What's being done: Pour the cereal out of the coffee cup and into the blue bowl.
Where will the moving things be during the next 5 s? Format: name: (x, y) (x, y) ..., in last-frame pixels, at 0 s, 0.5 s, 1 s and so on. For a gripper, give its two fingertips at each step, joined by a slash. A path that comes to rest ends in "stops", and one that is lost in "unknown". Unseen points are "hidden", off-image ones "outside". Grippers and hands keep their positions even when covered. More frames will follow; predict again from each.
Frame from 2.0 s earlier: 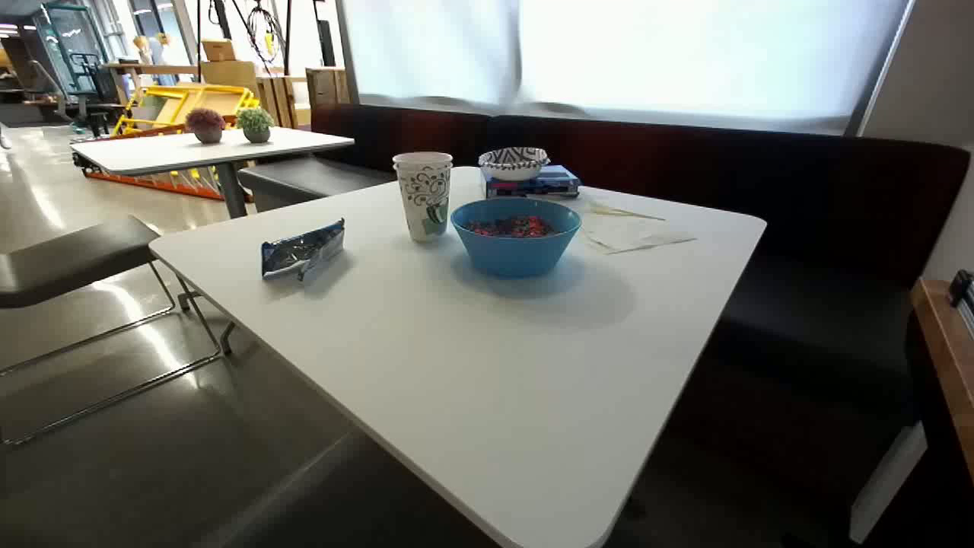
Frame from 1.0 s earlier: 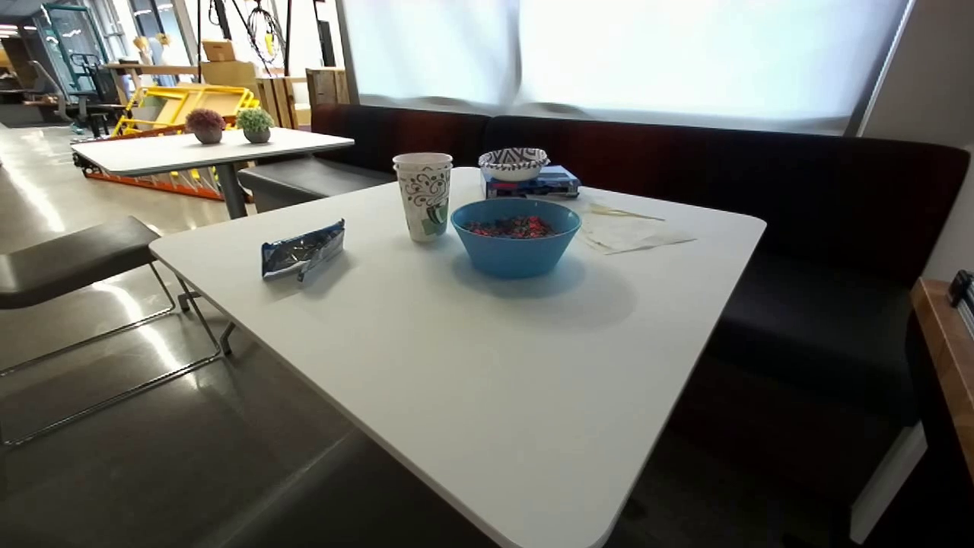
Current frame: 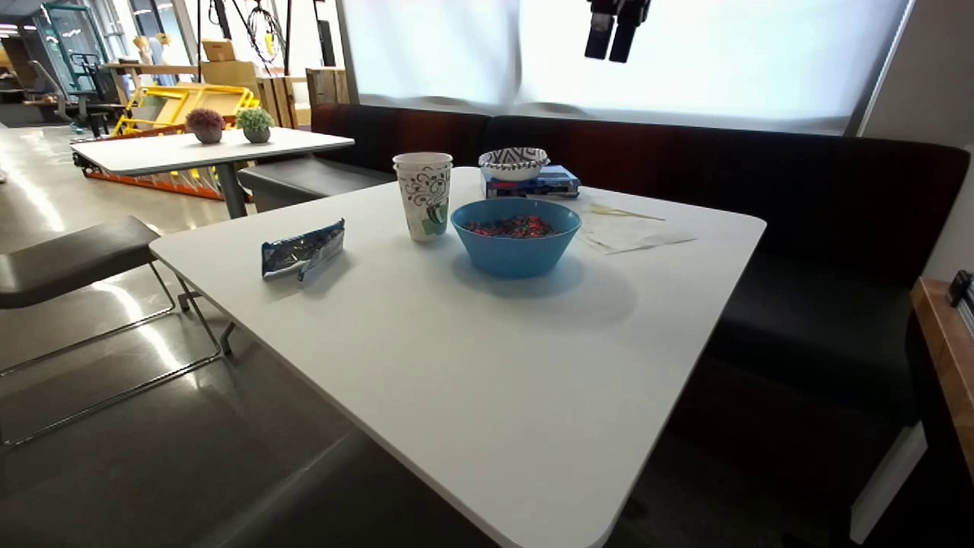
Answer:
patterned paper coffee cup: (425, 196) (425, 196) (425, 196) (425, 196) (425, 196) (425, 196) (425, 196) (425, 195) (431, 186) (446, 165) (462, 143)
gripper: (616, 62)/(596, 60) (596, 89)/(576, 93) (565, 79)/(549, 85) (495, 88)/(494, 101) (453, 113)/(465, 132) (434, 132)/(449, 154) (415, 146)/(431, 169) (419, 173)/(426, 183) (433, 177)/(433, 178) (428, 115)/(428, 115) (442, 85)/(440, 84)

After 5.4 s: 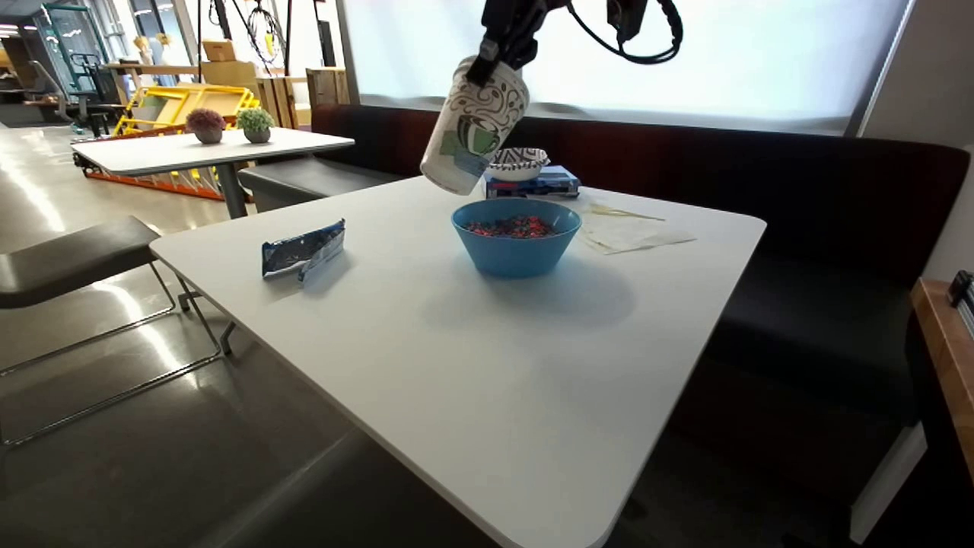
patterned paper coffee cup: (475, 125) (478, 143) (474, 150) (459, 131) (446, 108) (438, 104) (437, 84) (419, 58) (402, 33) (376, 9) (342, 29)
gripper: (477, 89)/(476, 87) (498, 112)/(498, 109) (493, 120)/(493, 117) (484, 103)/(484, 99) (475, 79)/(476, 74) (469, 80)/(470, 76) (471, 65)/(472, 61) (481, 53)/(483, 49) (469, 45)/(471, 40) outside outside

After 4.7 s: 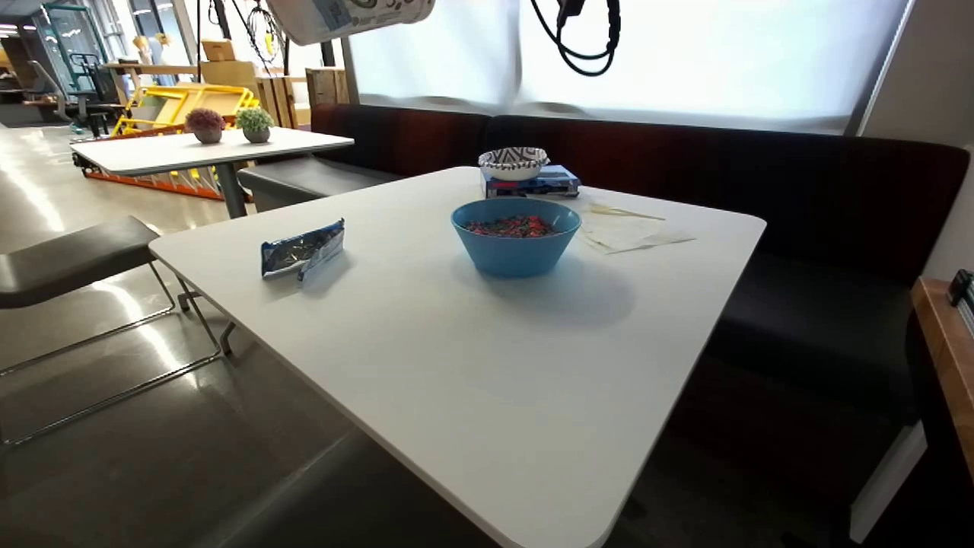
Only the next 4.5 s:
patterned paper coffee cup: (348, 0) (338, 52) (370, 85) (376, 84) (382, 83) (387, 84) (379, 116) (383, 156) (386, 189) (389, 201)
gripper: outside (346, 5)/(345, 1) (370, 51)/(368, 49) (384, 102)/(383, 103) (408, 96)/(408, 98) (386, 82)/(386, 84) (376, 110)/(376, 112) (380, 148)/(380, 150) (380, 179)/(379, 181) (378, 135)/(375, 153)

